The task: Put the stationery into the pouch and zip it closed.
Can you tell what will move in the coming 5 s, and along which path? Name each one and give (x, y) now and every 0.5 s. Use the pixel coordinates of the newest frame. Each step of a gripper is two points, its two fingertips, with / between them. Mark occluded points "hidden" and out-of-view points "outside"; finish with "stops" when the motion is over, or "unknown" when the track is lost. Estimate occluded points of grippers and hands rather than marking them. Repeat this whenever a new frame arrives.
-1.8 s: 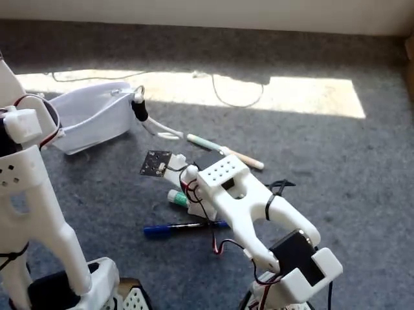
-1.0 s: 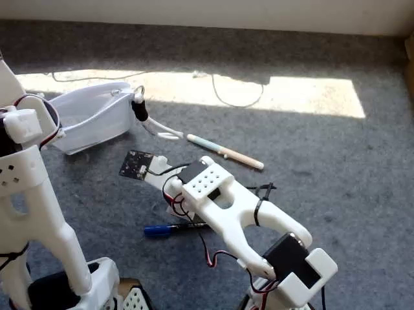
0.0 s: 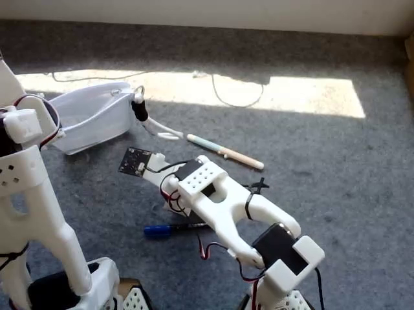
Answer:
translucent white zipper pouch: (92, 118) (102, 116) (113, 116) (134, 118) (135, 119) (135, 119) (135, 119) (135, 119) (135, 121) (129, 121) (116, 121)
green and white glue stick: hidden hidden hidden (166, 154) (142, 112) (126, 93) (128, 96) (130, 98) hidden hidden (114, 135)
left gripper: (49, 121)/(54, 118) (59, 119)/(64, 116) (70, 117)/(76, 114) (90, 116)/(95, 114) (90, 117)/(95, 114) (91, 117)/(96, 114) (91, 117)/(96, 114) (91, 117)/(96, 114) (91, 117)/(96, 115) (85, 118)/(91, 115) (72, 119)/(77, 116)
right gripper: (183, 209)/(190, 196) (173, 206)/(182, 193) (162, 194)/(174, 180) (146, 146)/(163, 132) (124, 106)/(143, 88) (109, 87)/(127, 72) (112, 89)/(130, 76) (114, 92)/(132, 78) (120, 94)/(143, 74) (139, 98)/(164, 76) (166, 103)/(191, 84)

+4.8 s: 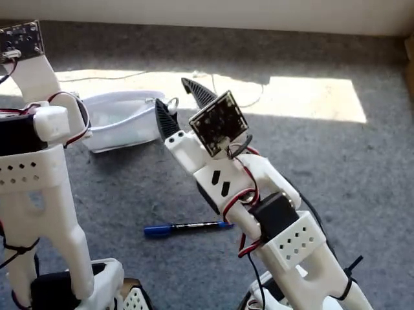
translucent white zipper pouch: (122, 121) (107, 121) (94, 121) (93, 122) (87, 122) (78, 123) (78, 123) (95, 122) (123, 119) (152, 117) (163, 118)
green and white glue stick: (119, 134) (108, 136) (98, 138) (98, 138) (95, 140) (89, 141) (89, 141) hidden hidden hidden hidden
beige pen: (224, 186) (224, 186) (224, 186) (224, 186) (224, 186) (224, 186) (224, 189) hidden hidden hidden (230, 126)
left gripper: (78, 118)/(83, 115) (64, 120)/(69, 117) (53, 122)/(58, 118) (52, 122)/(57, 119) (44, 124)/(49, 121) (35, 127)/(40, 123) (35, 127)/(40, 123) (52, 124)/(57, 120) (80, 119)/(85, 116) (108, 114)/(113, 111) (119, 115)/(124, 113)
right gripper: (157, 99)/(182, 78) (178, 110)/(204, 93) (195, 128)/(221, 114) (198, 166)/(222, 150) (201, 180)/(221, 164) (204, 187)/(221, 171) (207, 185)/(217, 176) (210, 175)/(218, 168) (213, 158)/(221, 151) (216, 141)/(225, 135) (217, 121)/(227, 115)

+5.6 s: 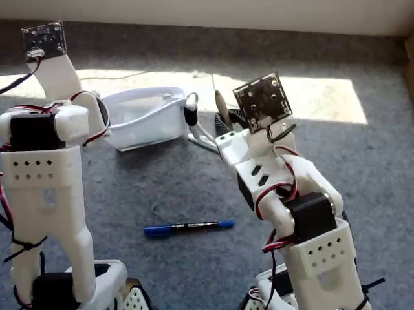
translucent white zipper pouch: (144, 118) (143, 118) (142, 118) (141, 118) (141, 118) (141, 118) (141, 118) (143, 119) (144, 120) (139, 121) (114, 124)
beige pen: (230, 127) (205, 113) (180, 100) (156, 87) (149, 84) (144, 80) (141, 73) (145, 93) hidden hidden hidden
left gripper: (99, 116)/(104, 114) (98, 117)/(103, 114) (97, 117)/(102, 115) (96, 118)/(102, 115) (96, 118)/(102, 115) (96, 118)/(102, 115) (96, 118)/(102, 115) (99, 119)/(104, 117) (100, 120)/(105, 118) (95, 121)/(100, 118) (71, 124)/(76, 120)
right gripper: (217, 114)/(230, 110) (191, 101)/(205, 95) (165, 88)/(180, 81) (139, 75)/(155, 66) (134, 71)/(151, 62) (130, 66)/(146, 58) (125, 61)/(140, 54) (125, 83)/(137, 75) (127, 91)/(142, 74) (133, 88)/(152, 66) (159, 79)/(179, 58)

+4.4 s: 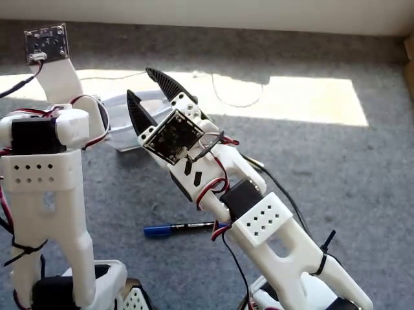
translucent white zipper pouch: (144, 120) (119, 124) (101, 127) (105, 127) (97, 131) stops
pastel blue and peach pen: (225, 152) (225, 152) (225, 152) (225, 152) (225, 152) (225, 152) (225, 152) (225, 152) hidden hidden (219, 161)
left gripper: (100, 120)/(105, 118) (76, 123)/(81, 120) (58, 126)/(64, 122) (62, 131)/(68, 127) (56, 134)/(61, 130) stops
right gripper: (128, 90)/(146, 68) (154, 81)/(174, 60) (179, 73)/(202, 54) (199, 75)/(225, 60) (205, 106)/(230, 89) (203, 120)/(226, 103) (201, 134)/(223, 117) (200, 145)/(219, 128) (200, 150)/(216, 135) (199, 155)/(213, 141) (202, 154)/(209, 147)

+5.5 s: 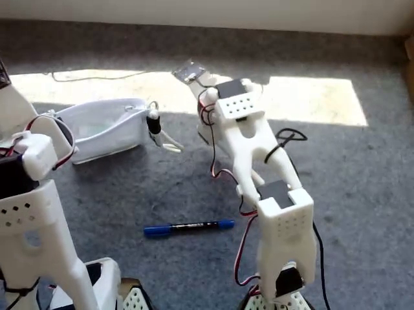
translucent white zipper pouch: (101, 130) (132, 122) (138, 126) (141, 127) stops
pastel blue and peach pen: (235, 157) (243, 141) (248, 133) (230, 123) (197, 110) (156, 89) (122, 75) (122, 75) (140, 95) hidden hidden
left gripper: (60, 132)/(65, 129) (89, 127)/(94, 123) (96, 128)/(101, 125) (99, 129)/(104, 125) stops
right gripper: (214, 143)/(222, 137) (229, 123)/(238, 117) (231, 104)/(241, 98) (211, 95)/(223, 88) (177, 92)/(191, 83) (132, 74)/(149, 64) (96, 59)/(113, 48) (99, 61)/(114, 52) (119, 83)/(133, 74) (135, 114)/(149, 103) (142, 132)/(164, 110)

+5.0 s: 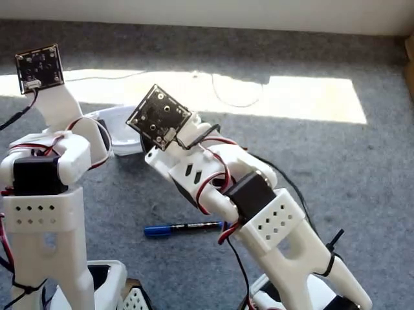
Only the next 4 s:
translucent white zipper pouch: (141, 130) (139, 129) (124, 125) (116, 123) (113, 122) (109, 121) stops
blue and black marker: (189, 228) (189, 228) (189, 228) (189, 228) (189, 228) (189, 228) hidden hidden (201, 240)
left gripper: (99, 132)/(104, 129) (97, 131)/(102, 128) (84, 132)/(89, 128) (76, 132)/(81, 128) (72, 132)/(77, 128) (67, 132)/(72, 128) stops
right gripper: (142, 132)/(164, 110) (156, 141)/(179, 118) (171, 167)/(192, 144) (173, 190)/(193, 167) (168, 211)/(185, 187) (163, 232)/(177, 208) (166, 238)/(179, 215) (170, 238)/(180, 220) (174, 237)/(179, 227)

